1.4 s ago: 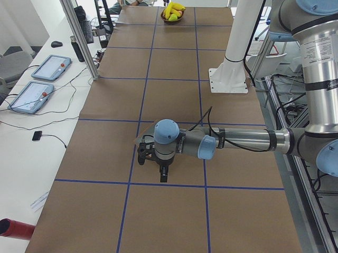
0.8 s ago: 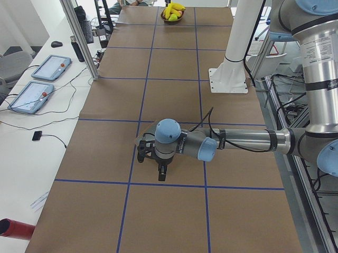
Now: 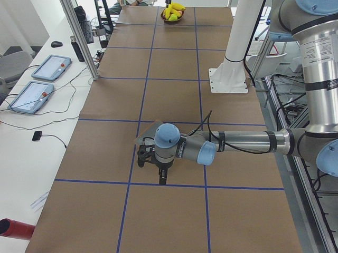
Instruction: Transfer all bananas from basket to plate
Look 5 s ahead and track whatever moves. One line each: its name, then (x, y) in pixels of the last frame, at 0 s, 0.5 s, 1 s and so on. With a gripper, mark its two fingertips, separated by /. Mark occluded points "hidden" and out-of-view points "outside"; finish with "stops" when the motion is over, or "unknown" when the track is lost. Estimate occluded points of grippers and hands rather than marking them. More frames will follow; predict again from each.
robot's right gripper: (167, 8)/(169, 5) (166, 9)/(167, 6) (164, 8)/(165, 4) (168, 9)/(164, 4) (170, 6)/(164, 3) (173, 6)/(166, 4) (174, 7)/(167, 5) (174, 7)/(168, 6) (174, 7)/(168, 6) (171, 7)/(167, 6) (168, 3)/(165, 2)

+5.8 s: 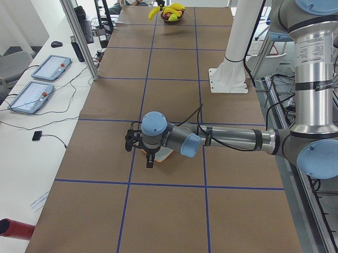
bright yellow banana: (154, 12) (154, 24) (155, 35) (157, 43) (162, 47) (163, 50) stops
robot's left gripper: (151, 166)/(153, 148) (138, 137)/(138, 121) (136, 100)/(134, 86) (145, 80)/(140, 67) (151, 70)/(146, 58) (150, 64)/(145, 51) (151, 60)/(146, 47) (155, 57)/(149, 44) (157, 56)/(152, 44) (157, 55)/(153, 44) (156, 51)/(154, 45)
robot's right gripper: (161, 10)/(159, 8) (157, 23)/(155, 21) (158, 35)/(156, 33) (163, 45)/(161, 42) (166, 50)/(164, 48) (167, 53)/(166, 51) stops

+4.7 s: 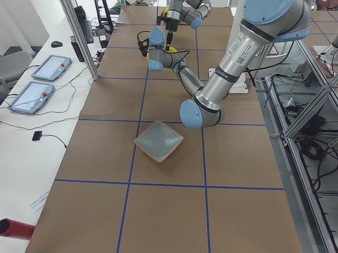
bright yellow banana: (162, 51) (162, 51) (162, 69) (161, 89) (161, 108) (161, 126) (160, 141) stops
robot's left gripper: (157, 53)/(153, 45) (157, 51)/(154, 45) (157, 54)/(154, 48) (159, 75)/(156, 69) (162, 109)/(159, 103) (158, 133)/(156, 127) (155, 144)/(153, 138) (154, 145)/(152, 139) (155, 146)/(151, 133) (151, 142)/(148, 128) (146, 145)/(146, 130)
robot's right gripper: (167, 51)/(167, 52) (167, 49)/(167, 51) (168, 47)/(167, 49) (164, 45)/(164, 46) (159, 43)/(159, 44) (157, 44)/(157, 44) (156, 45)/(157, 44) (156, 45)/(157, 44) (156, 44)/(156, 44) (152, 36)/(152, 36) (154, 24)/(153, 21)

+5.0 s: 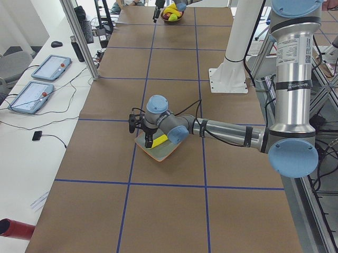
golden yellow banana: (172, 11) (172, 11) (172, 11) (172, 11) (172, 11) (172, 11) (172, 11) (171, 11) (170, 11) (167, 9) (163, 7)
robot's left gripper: (147, 145)/(146, 130) (146, 148)/(147, 133) (146, 148)/(146, 133) (146, 148)/(147, 133) (147, 148)/(147, 133) (147, 146)/(147, 131) (147, 144)/(147, 129) (147, 144)/(147, 128) (147, 141)/(147, 126) (148, 139)/(147, 123) (146, 137)/(146, 121)
robot's right gripper: (153, 25)/(153, 22) (155, 12)/(154, 7) (158, 7)/(157, 0) (164, 9)/(163, 2) (165, 13)/(165, 6) (167, 14)/(167, 7) (168, 14)/(169, 7) (169, 14)/(169, 8) (168, 13)/(168, 10) (166, 9)/(166, 6) (160, 8)/(160, 4)

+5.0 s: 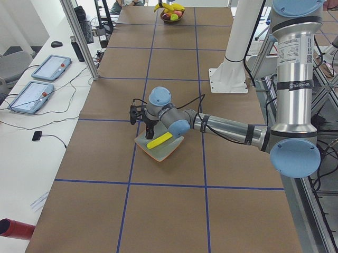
golden yellow banana: (164, 7) (158, 14) (154, 23) (153, 35) (154, 43) (155, 45) (157, 47) (160, 48) (164, 50) (165, 49) (167, 49)
robot's left gripper: (147, 137)/(146, 121) (139, 129)/(139, 114) (135, 110)/(134, 95) (139, 95)/(137, 81) (146, 82)/(145, 68) (156, 72)/(155, 58) (164, 63)/(164, 49) (169, 59)/(169, 46) (171, 57)/(172, 43) stops
robot's right gripper: (161, 8)/(161, 4) (153, 16)/(153, 13) (150, 27)/(150, 24) (150, 37)/(150, 34) (150, 43)/(151, 42) (151, 45)/(151, 44) (155, 49)/(155, 48) (157, 49)/(157, 49) (159, 49)/(159, 49) (161, 48)/(160, 49) (162, 48)/(161, 48)

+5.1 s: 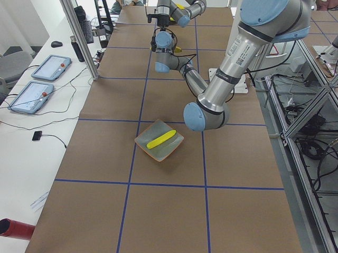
golden yellow banana: (167, 49) (167, 48) (168, 48) (167, 48) (160, 79) (153, 110) (152, 124) (153, 129) (155, 133) (156, 136) (157, 137)
robot's left gripper: (172, 55)/(173, 43) (172, 53)/(173, 44) (173, 52)/(173, 46) (171, 56)/(170, 49) (166, 79)/(164, 73) (161, 107)/(158, 102) (160, 123)/(157, 118) (162, 129)/(159, 124) (163, 131)/(160, 126) (164, 133)/(158, 125) (159, 129)/(151, 116)
robot's right gripper: (162, 48)/(161, 48) (162, 47)/(162, 48) (163, 45)/(161, 46) (159, 41)/(159, 43) (155, 40)/(156, 41) (153, 40)/(153, 40) (150, 40)/(152, 40) stops

